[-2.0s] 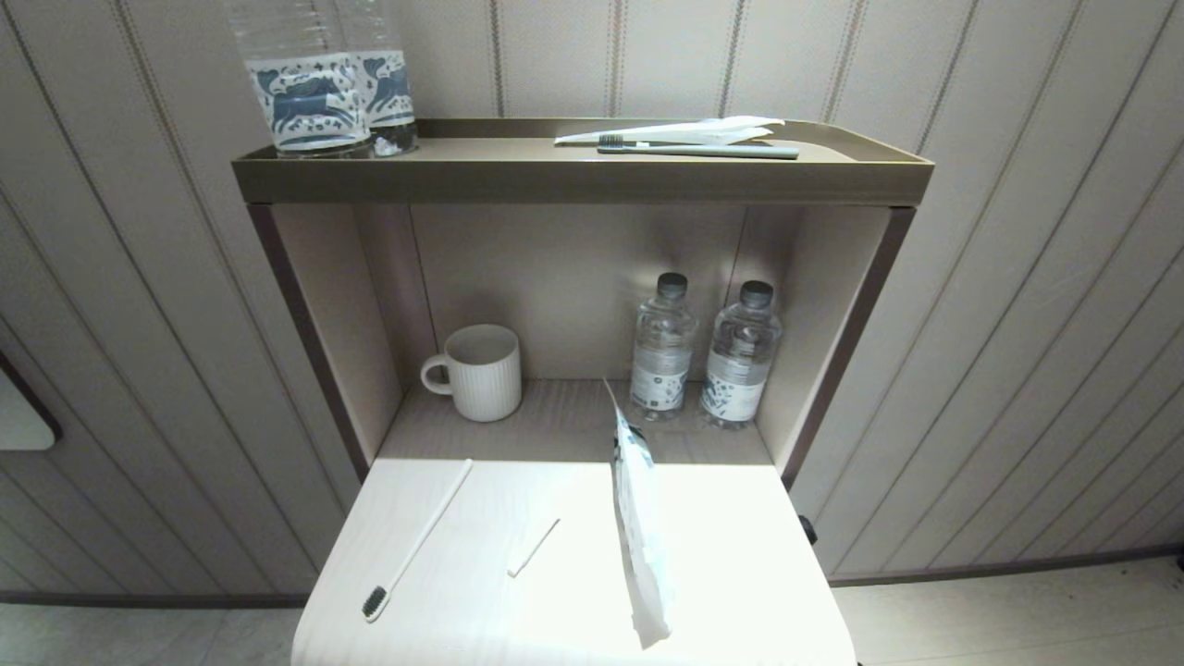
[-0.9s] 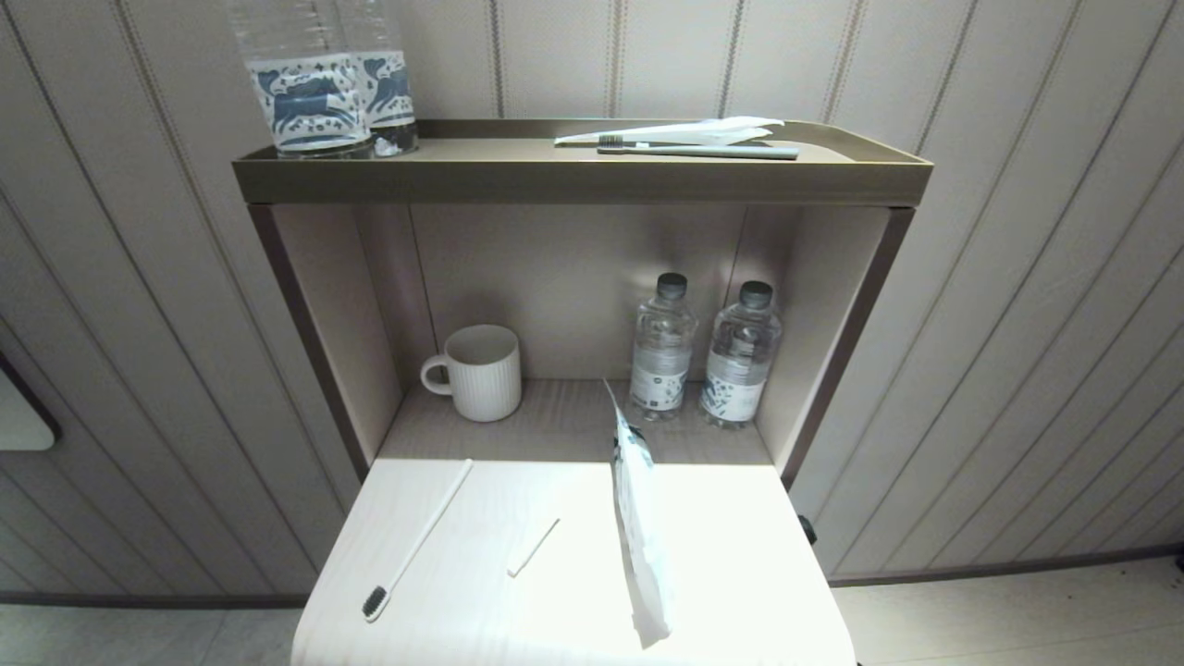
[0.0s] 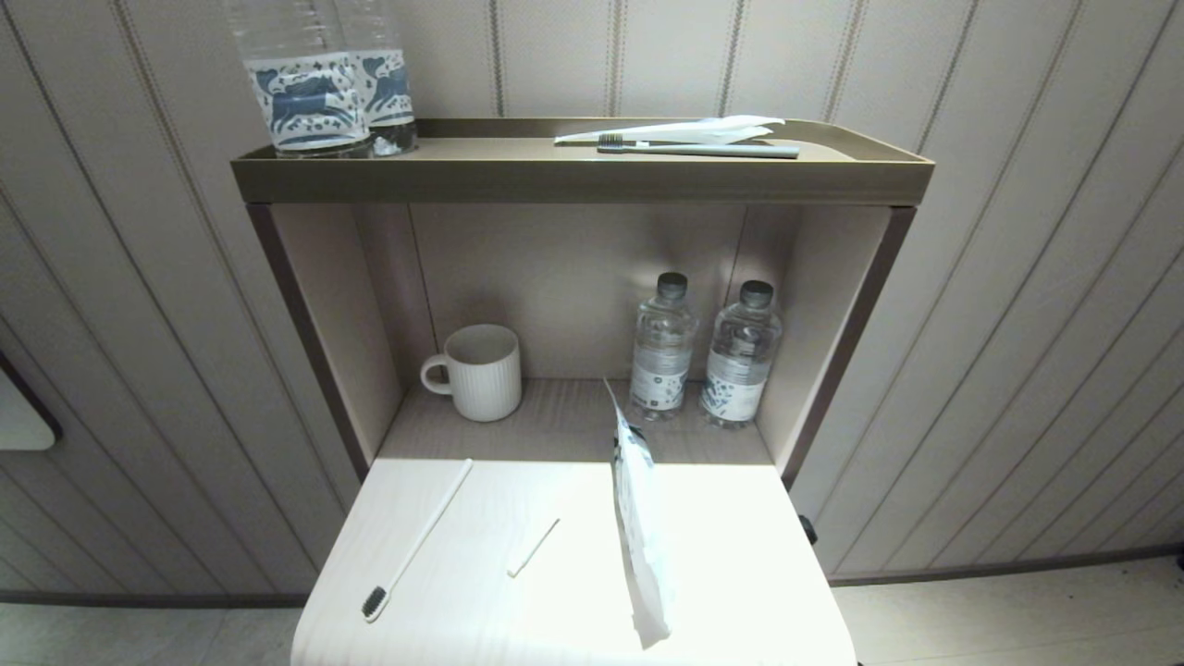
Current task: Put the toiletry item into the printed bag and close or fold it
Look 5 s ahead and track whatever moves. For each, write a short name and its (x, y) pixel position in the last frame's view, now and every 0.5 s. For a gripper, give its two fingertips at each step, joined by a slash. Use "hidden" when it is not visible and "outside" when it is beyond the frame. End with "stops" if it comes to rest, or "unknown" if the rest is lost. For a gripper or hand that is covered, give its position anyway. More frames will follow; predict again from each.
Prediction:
horse-printed zip bag: (640, 514) (640, 514) (640, 514) (640, 514) (640, 514) (640, 514) (640, 514) (644, 502) (688, 500) (767, 509) (802, 548)
robot's right gripper: outside (925, 616)/(927, 611) (726, 588)/(766, 528) (647, 611)/(712, 517) (612, 622)/(685, 520) (596, 598)/(672, 504) (615, 578)/(661, 522) (654, 540)/(659, 533) (733, 500)/(738, 494) (860, 531)/(863, 523) (918, 634)/(919, 621)

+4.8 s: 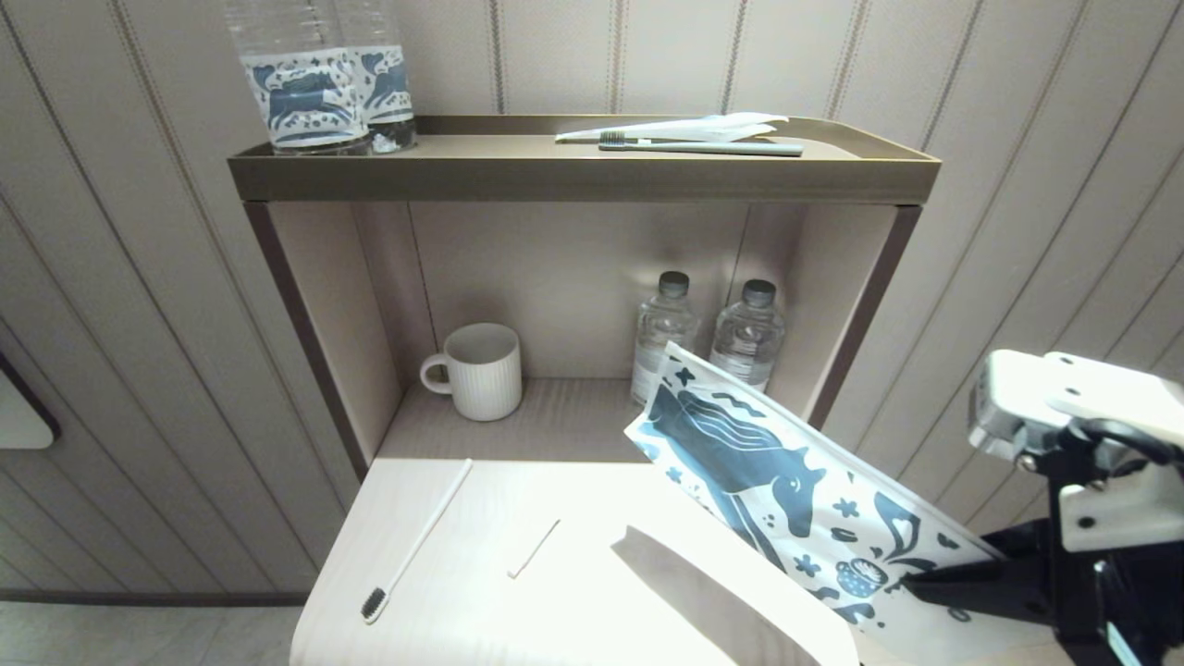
horse-printed zip bag: (814, 514) (779, 595) (666, 640) (596, 642) (526, 644) (460, 646) (459, 649) (431, 657) (390, 662) (369, 664) (371, 664)
robot's left gripper: outside (4, 520)/(23, 571) (180, 490)/outside (308, 500)/outside (360, 506)/outside (412, 509)/outside (434, 521)/outside (435, 524)/outside (433, 534)/outside (430, 521)/outside (419, 563)/outside
robot's right gripper: (901, 580)/(903, 570) outside/(910, 659) outside outside outside outside outside outside outside outside outside

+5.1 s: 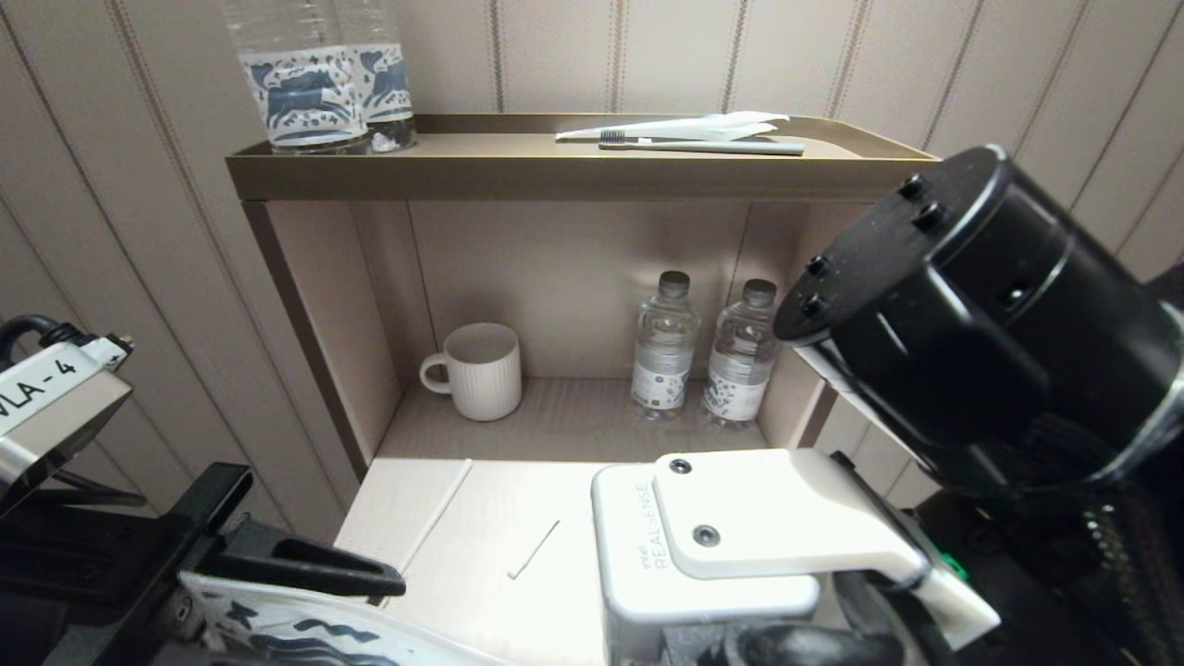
horse-printed zip bag: (374, 664) (401, 661) (423, 658) (446, 636) (471, 602) (497, 568) (505, 550) (504, 539) (503, 528) (499, 557) (489, 598)
robot's left gripper: (412, 589)/outside (403, 627)/(401, 633) (402, 624)/(400, 630) (401, 617)/(399, 624) (412, 536)/(411, 540) (422, 506)/(421, 510) (430, 488)/(430, 492) (436, 470)/(436, 473) (438, 472)/(437, 475) (440, 503)/(440, 507) (428, 576)/(428, 580)
robot's right gripper: outside outside outside outside/(682, 580) outside/(770, 475) (884, 663)/(841, 481) (845, 652)/(826, 493) (709, 531)/(728, 442) (644, 511)/(677, 431) (643, 521)/(675, 435) (672, 494)/(701, 415)

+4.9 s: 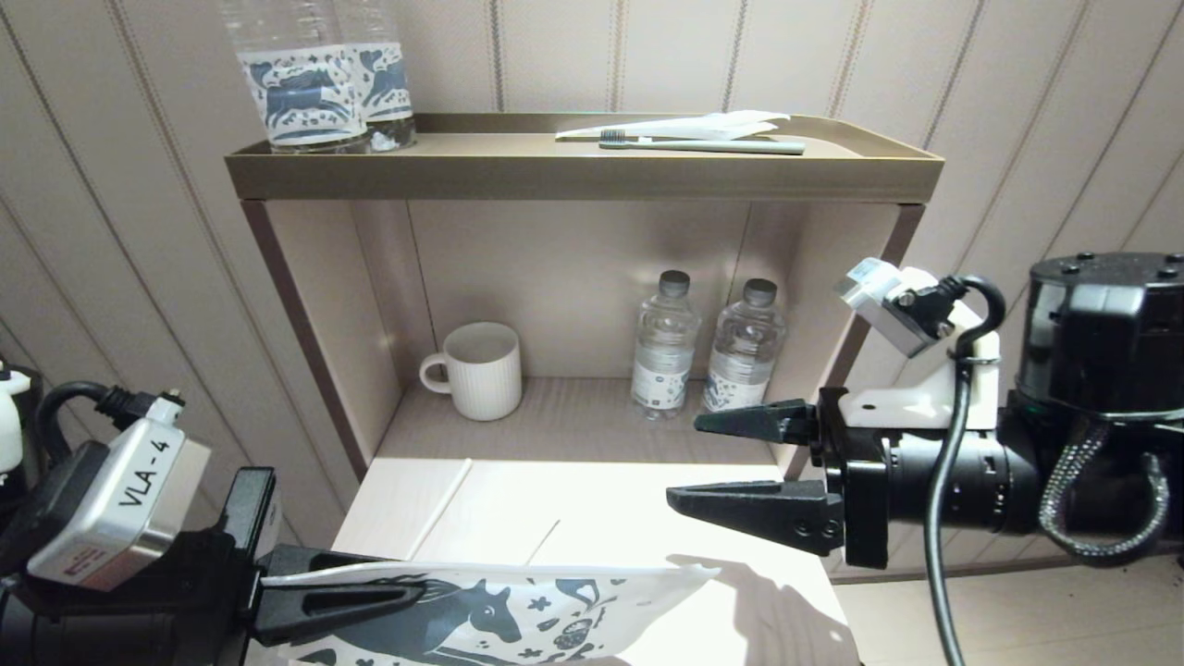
horse-printed zip bag: (488, 618) (493, 547) (503, 509) (526, 505) (537, 509) (537, 553) (515, 515) (514, 483) (531, 488) stops
robot's left gripper: (431, 576)/(431, 581) (450, 518)/(451, 522) (465, 501)/(466, 505) (466, 499)/(467, 503) (481, 488)/(483, 492) (510, 558)/(512, 563) (457, 458)/(457, 462) (452, 447)/(452, 450) (464, 448)/(464, 451) stops
robot's right gripper: (666, 499)/(696, 420) (677, 488)/(705, 407) (671, 480)/(701, 403) (640, 496)/(681, 427) (630, 502)/(671, 434) (654, 486)/(689, 409) (675, 484)/(700, 396) (679, 489)/(688, 393) (674, 493)/(677, 395) (665, 490)/(671, 395) (668, 449)/(669, 427)

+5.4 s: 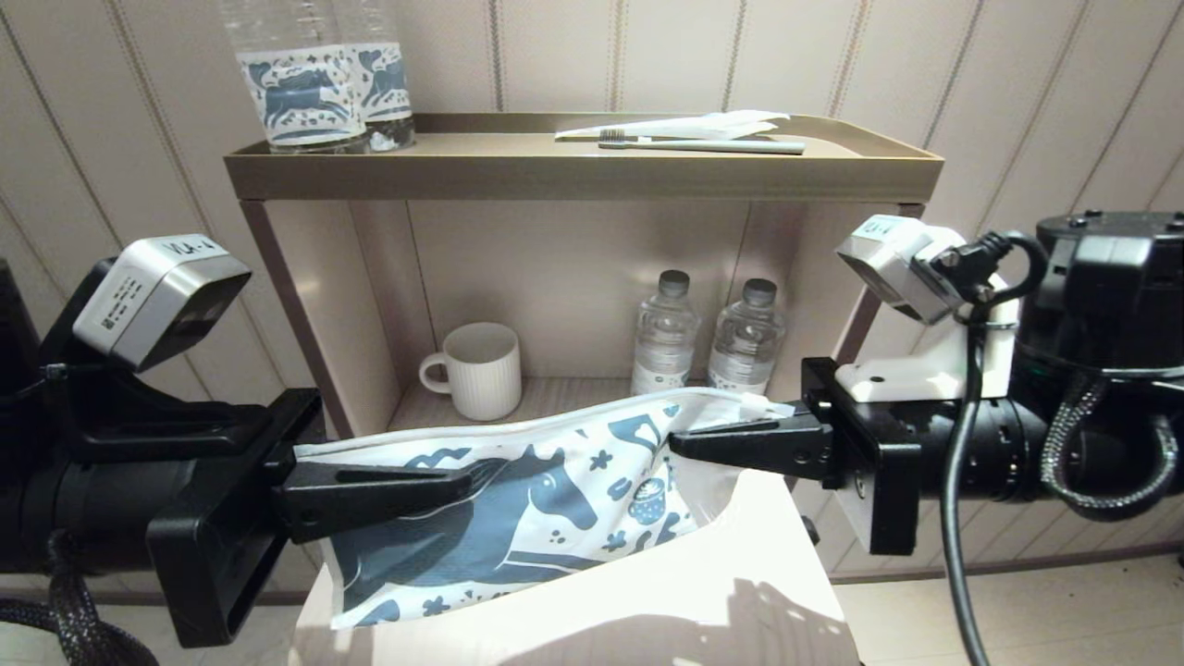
horse-printed zip bag: (535, 501) (542, 493) (549, 485) (563, 481) (580, 488) (579, 492) (573, 504) (564, 519) (566, 525) (571, 529) (577, 532)
robot's left gripper: (478, 472)/(478, 476) (489, 467)/(490, 478) (471, 400)/(474, 476) (498, 326)/(509, 406) (616, 365)/(669, 474) (643, 330)/(680, 382) (719, 361)/(722, 363) (741, 372)/(808, 431) (718, 400)/(822, 505) (703, 400)/(814, 524) (700, 390)/(815, 521)
robot's right gripper: (670, 441)/(670, 437) (672, 444)/(672, 441) (673, 458)/(673, 454) (680, 468)/(679, 464) (680, 486)/(680, 481) (678, 490)/(678, 486) (674, 507)/(674, 503) (672, 517)/(672, 512) stops

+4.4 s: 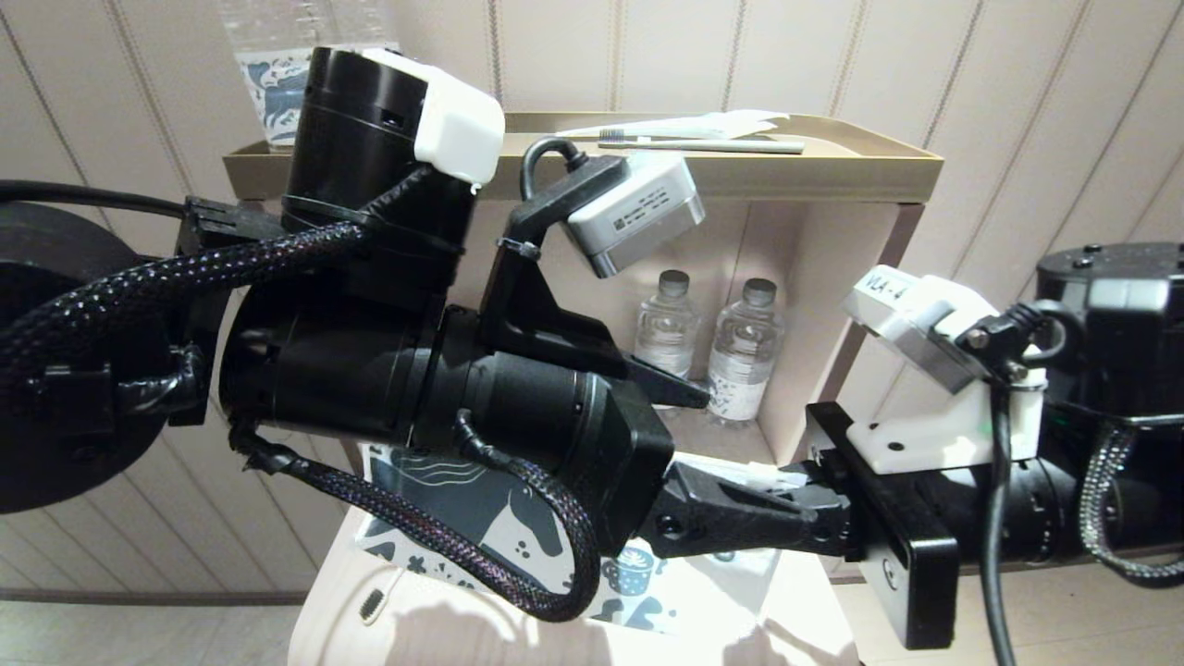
horse-printed zip bag: (570, 529) (576, 531) (582, 533) (590, 534) (605, 522) (616, 509) (614, 509) (602, 516) (598, 512) (595, 507) (592, 503)
robot's left gripper: (710, 400)/(823, 522) (699, 393)/(813, 523) (708, 402)/(794, 502) (746, 446)/(748, 449) (753, 418)/(756, 421) (732, 445)/(734, 448) (731, 449)/(742, 463) (718, 407)/(795, 502) (717, 398)/(819, 526) (716, 400)/(826, 540) (732, 417)/(802, 504)
robot's right gripper: (675, 519)/(674, 514) (674, 519)/(674, 514) (673, 519)/(673, 514) (673, 519)/(673, 513) (680, 517)/(680, 512) (706, 507)/(706, 501) (690, 515)/(689, 509) (682, 512)/(681, 506) (677, 505)/(676, 500) stops

